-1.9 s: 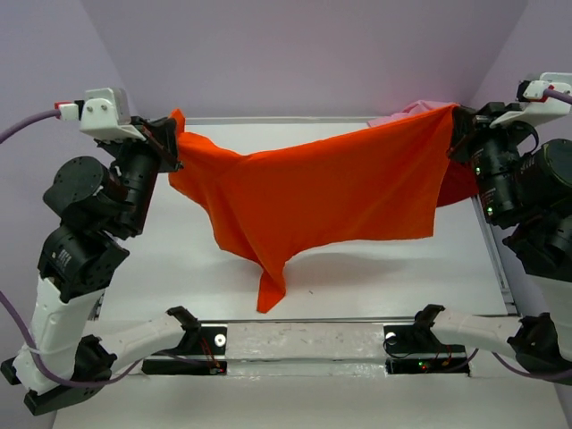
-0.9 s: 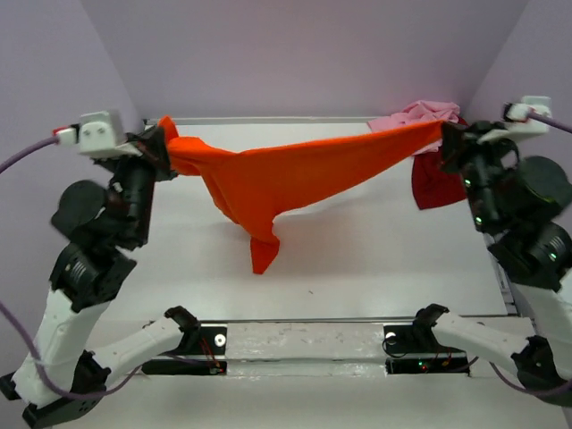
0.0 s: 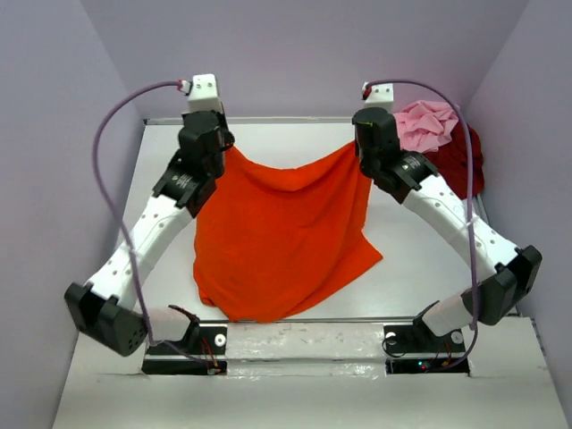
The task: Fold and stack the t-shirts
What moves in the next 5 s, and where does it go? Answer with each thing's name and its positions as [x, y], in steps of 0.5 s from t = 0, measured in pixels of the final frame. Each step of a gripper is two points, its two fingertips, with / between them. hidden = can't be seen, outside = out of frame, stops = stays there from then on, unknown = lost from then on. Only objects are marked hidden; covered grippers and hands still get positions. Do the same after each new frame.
orange t-shirt: [278, 236] [283, 239] [287, 243] [288, 243] [288, 243] [288, 243] [288, 243] [288, 244] [289, 246] stops
robot's left gripper: [216, 116]/[216, 116] [240, 167]/[240, 167] [262, 199]/[262, 199] [238, 193]/[266, 188] [244, 207]/[268, 202] [243, 205]/[251, 203] [238, 210]/[244, 209] [235, 215]/[247, 212] [241, 215]/[241, 215] [228, 217]/[228, 217] [212, 222]/[230, 214]
robot's right gripper: [372, 132]/[372, 132] [373, 162]/[373, 162] [370, 163]/[370, 163] [368, 164]/[368, 164] [367, 164]/[367, 164] [365, 166]/[365, 166] stops

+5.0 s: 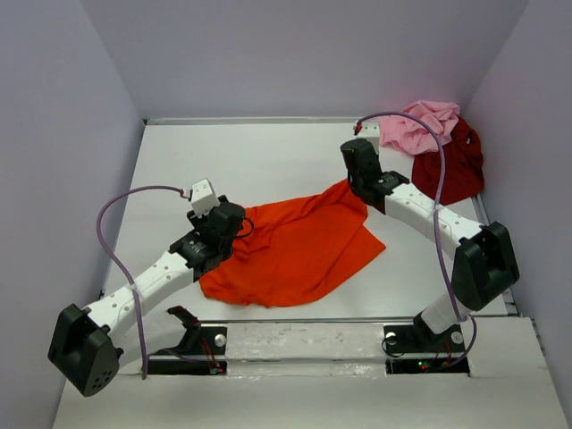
robot's left gripper: [213, 223]/[230, 214] [241, 229]/[256, 224] [241, 256]/[255, 253] [247, 229]/[261, 231] [248, 238]/[268, 250] [246, 233]/[272, 248] [243, 250]/[273, 248] [232, 270]/[261, 265] [232, 257]/[260, 253] [239, 255]/[257, 254] [242, 255]/[253, 253]

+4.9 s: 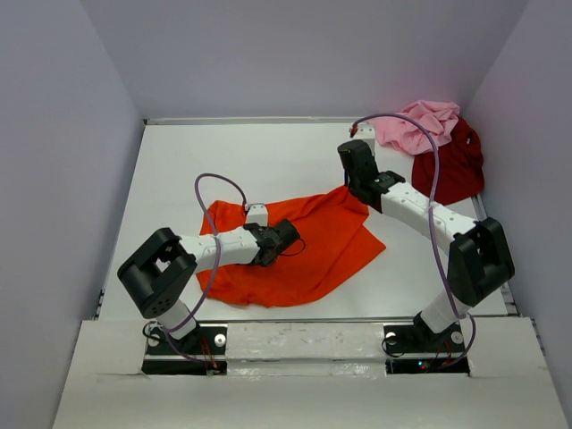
orange t-shirt: [287, 250] [287, 250] [287, 250] [289, 249] [291, 248] [292, 229] [303, 197] [316, 194] [287, 201] [274, 182] [281, 184]
robot's left gripper: [240, 255]/[255, 253] [241, 255]/[251, 254] [244, 254]/[244, 254] [242, 238]/[242, 238] [212, 204]/[212, 204] [184, 186]/[184, 186] [143, 162]/[143, 162] [122, 146]/[122, 146] [182, 118]/[182, 118] [148, 115]/[148, 115] [129, 148]/[129, 148]
robot's right gripper: [358, 172]/[358, 172] [358, 172]/[358, 172] [357, 172]/[357, 172] [358, 172]/[358, 172] [371, 155]/[371, 155] [406, 135]/[406, 135] [461, 122]/[461, 122] [487, 112]/[487, 112] [360, 124]/[360, 124] [422, 90]/[422, 90] [444, 131]/[444, 131]

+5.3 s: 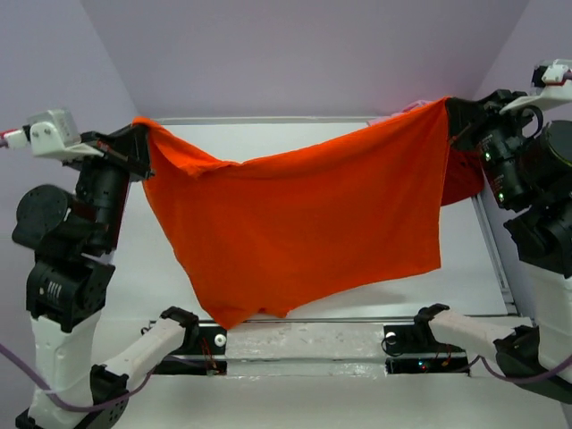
orange t-shirt: [294, 216] [280, 215] [281, 209] [281, 209] [281, 212] [278, 220] stops
robot's left gripper: [147, 118]/[147, 118] [199, 101]/[199, 101] [215, 145]/[215, 145] [210, 137]/[210, 137] [206, 151]/[206, 151] [209, 173]/[209, 173] [203, 172]/[208, 170] [200, 154]/[220, 147] [213, 168]/[232, 162] [216, 169]/[234, 163] [212, 165]/[230, 159]
robot's right gripper: [446, 95]/[446, 95] [376, 108]/[376, 108] [372, 138]/[372, 138] [374, 137]/[374, 137] [380, 146]/[380, 146] [372, 184]/[372, 184] [363, 185]/[378, 189] [361, 173]/[375, 177] [358, 177]/[372, 180] [354, 176]/[367, 179] [350, 162]/[363, 165]

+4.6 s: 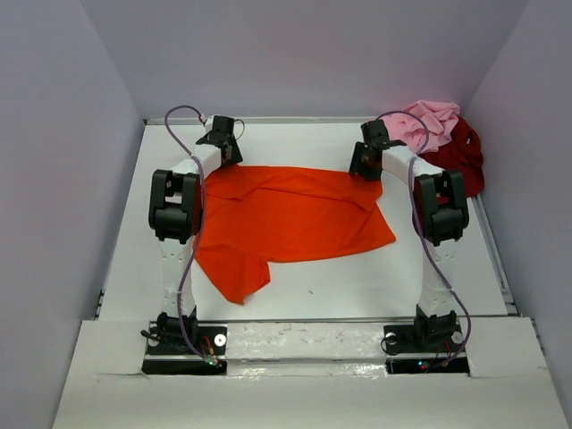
orange t-shirt: [278, 220] [278, 220] [278, 220] [278, 219] [279, 213] [280, 207] stops
robot's left gripper: [215, 167]/[233, 162] [212, 165]/[230, 160] [212, 171]/[230, 165] [212, 172]/[230, 167] [210, 170]/[228, 164] [207, 160]/[225, 155] [202, 150]/[219, 144] [208, 122]/[233, 114] [244, 229]/[266, 224] [262, 263]/[285, 258] [255, 290]/[281, 290]
robot's right gripper: [353, 175]/[366, 179] [350, 160]/[362, 164] [357, 161]/[370, 165] [351, 184]/[364, 188] [347, 170]/[359, 174] [346, 157]/[358, 161] [345, 161]/[357, 164] [359, 146]/[372, 150] [367, 184]/[379, 189] [374, 189]/[386, 195] [377, 199]/[390, 205]

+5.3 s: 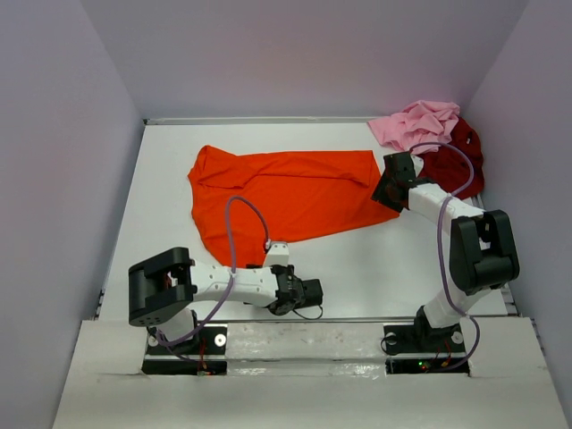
robot's left gripper: [250, 291]/[275, 292] [237, 292]/[262, 292] [235, 284]/[257, 284] [252, 283]/[252, 283] [256, 282]/[256, 282] stops
robot's right gripper: [377, 199]/[389, 205] [377, 198]/[389, 204] [376, 198]/[388, 204] [380, 199]/[394, 205] [388, 201]/[403, 209] [385, 215]/[399, 221] [388, 222]/[398, 227] [388, 218]/[400, 224] [392, 208]/[406, 215] [387, 207]/[400, 214] [392, 212]/[396, 215]

